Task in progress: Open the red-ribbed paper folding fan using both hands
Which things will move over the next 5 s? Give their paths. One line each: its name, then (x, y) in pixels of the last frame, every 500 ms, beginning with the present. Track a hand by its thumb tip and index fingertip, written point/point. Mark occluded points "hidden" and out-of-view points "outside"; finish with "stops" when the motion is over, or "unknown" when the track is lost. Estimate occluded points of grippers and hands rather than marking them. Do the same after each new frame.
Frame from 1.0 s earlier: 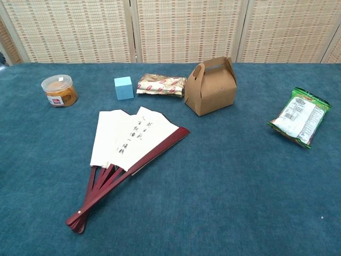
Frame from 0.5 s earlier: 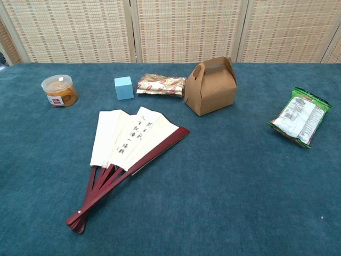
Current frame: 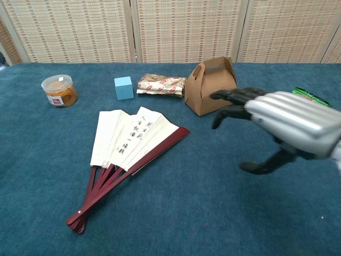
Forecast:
red-ribbed paper folding fan: (124, 153) (124, 153) (124, 153) (121, 149) (111, 126) (84, 79) (91, 64) (88, 67) (90, 73) (105, 62) (120, 58)
left robot hand: outside outside outside outside outside outside (48, 117)/(55, 82) (72, 106)/(67, 88) (73, 101)/(66, 89) (55, 96)/(47, 81) (44, 101)/(45, 89)
right robot hand: (241, 166)/(214, 127) (163, 167)/(145, 142) (150, 172)/(142, 154) (134, 163)/(131, 151) (125, 131)/(124, 122) (103, 73)/(104, 63) (102, 53)/(105, 42) (96, 55)/(98, 45) (89, 53)/(93, 42) (119, 31)/(121, 17) (173, 39)/(174, 30)

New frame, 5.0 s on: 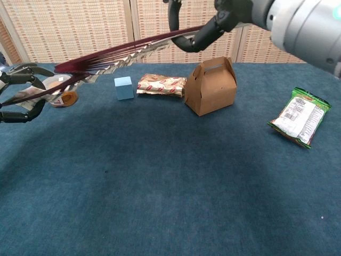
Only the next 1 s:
red-ribbed paper folding fan: (120, 58) (157, 105) (163, 147)
left robot hand: (44, 101)/(45, 89) (24, 113)/(39, 105) (25, 151)/(43, 115)
right robot hand: (173, 39)/(174, 30) (215, 100)/(216, 91) (251, 157)/(218, 109)

